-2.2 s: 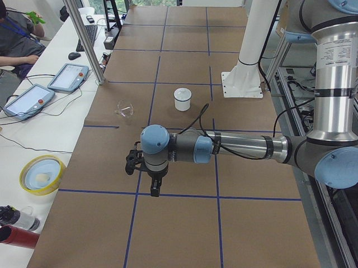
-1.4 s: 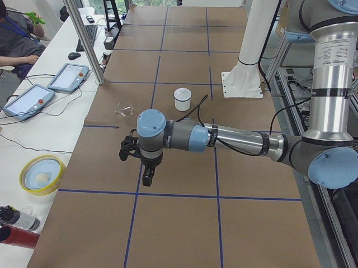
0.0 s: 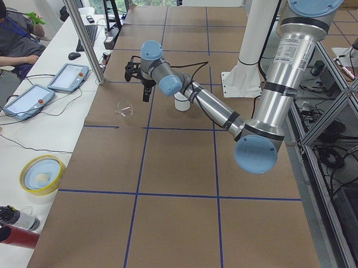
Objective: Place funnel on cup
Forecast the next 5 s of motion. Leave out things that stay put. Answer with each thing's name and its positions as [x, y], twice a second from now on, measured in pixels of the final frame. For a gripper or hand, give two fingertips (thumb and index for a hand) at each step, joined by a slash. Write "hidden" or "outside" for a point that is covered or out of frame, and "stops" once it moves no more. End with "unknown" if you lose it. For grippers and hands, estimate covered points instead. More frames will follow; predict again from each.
green-handled reacher tool: [34, 17] [34, 17] [34, 17] [33, 17] [33, 18] [32, 17] [30, 16] [27, 12] [23, 7] stops
hand on the right: [34, 17]/[39, 16] [34, 17]/[39, 16] [34, 17]/[39, 16] [33, 17]/[38, 16] [33, 17]/[38, 17] [32, 17]/[35, 16] [28, 14]/[25, 12] [26, 11]/[22, 8] [24, 8]/[20, 4] stops
robot's left gripper: [147, 101]/[150, 86] [164, 91]/[163, 79] [176, 92]/[174, 82] [179, 93]/[177, 83] [180, 93]/[178, 83] [182, 94]/[180, 85] [183, 96]/[180, 87] [184, 97]/[182, 87] [185, 96]/[183, 87] [186, 92]/[185, 88] [186, 91]/[185, 87]

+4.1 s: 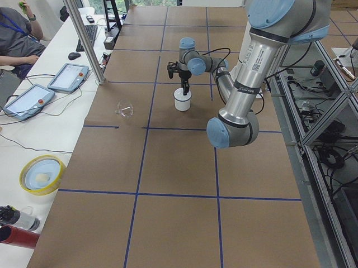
white round lid: [182, 94] [186, 95] [189, 95] [192, 96] [191, 108] [190, 120] stops
green-handled reacher tool: [22, 6] [22, 6] [22, 5] [21, 5] [22, 6] [23, 7] [25, 9] [28, 12] [31, 15] [31, 14] [30, 12]
hand on the right: [24, 8]/[20, 3] [24, 7]/[20, 3] [23, 7]/[19, 3] [23, 7]/[19, 2] [24, 7]/[20, 3] [25, 8]/[21, 4] [26, 10]/[24, 7] [28, 12]/[29, 10] [30, 15]/[34, 13] [30, 14]/[32, 10] [29, 12]/[29, 8]
robot's left gripper: [185, 96]/[183, 87] [186, 92]/[185, 88] [186, 90]/[185, 87] [194, 94]/[194, 90] [194, 108]/[194, 104] [193, 120]/[193, 116] [193, 121]/[193, 116] [187, 115]/[187, 104] [166, 105]/[162, 92] [145, 105]/[136, 93] [131, 105]/[120, 95]

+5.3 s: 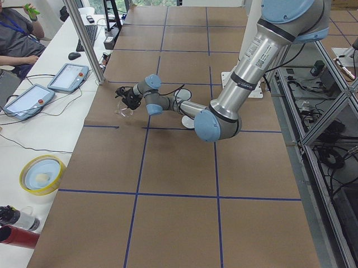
clear glass funnel: [125, 109] [124, 109] [123, 109] [119, 101] [122, 83] [145, 65] [162, 66] [176, 78] [183, 88] [183, 91] [182, 93]
green-handled reacher tool: [30, 11] [30, 11] [30, 11] [29, 11] [28, 12] [32, 15] [36, 18] [40, 20] [42, 21] [39, 18] [35, 14]
hand on the right: [29, 11]/[28, 6] [29, 11]/[27, 6] [29, 11]/[26, 6] [28, 11]/[24, 6] [27, 11]/[25, 8] [32, 15]/[33, 12] [36, 17]/[38, 14] [39, 19]/[42, 16] [41, 20]/[44, 16] [37, 18]/[37, 14] [32, 15]/[30, 11]
robot's left gripper: [128, 108]/[117, 98] [126, 109]/[116, 101] [120, 107]/[117, 104] [111, 99]/[111, 98] [113, 74]/[112, 74] [136, 55]/[136, 55] [161, 59]/[161, 59] [179, 72]/[178, 72] [180, 84]/[179, 84] [178, 89]/[177, 88] [178, 90]/[178, 89]

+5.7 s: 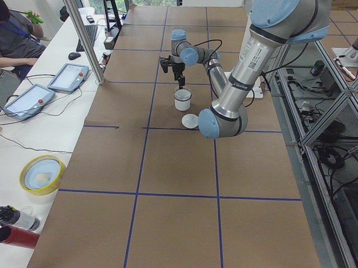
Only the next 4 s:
green-handled reacher tool: [32, 17] [34, 12] [36, 14] [36, 13] [37, 11] [39, 10] [38, 14] [36, 18] [36, 21]
hand on the right: [31, 17]/[35, 15] [28, 13]/[24, 9] [27, 14]/[22, 10] [26, 13]/[20, 9] [25, 12]/[19, 8] [24, 11]/[18, 7] [24, 14]/[17, 10] [25, 16]/[18, 12] [25, 18]/[18, 14]
robot's left gripper: [180, 90]/[177, 82] [164, 96]/[164, 85] [153, 139]/[159, 125] [165, 193]/[169, 173] [174, 203]/[175, 181] [173, 200]/[176, 179] [173, 198]/[175, 177] [171, 196]/[174, 175] [171, 195]/[174, 174]

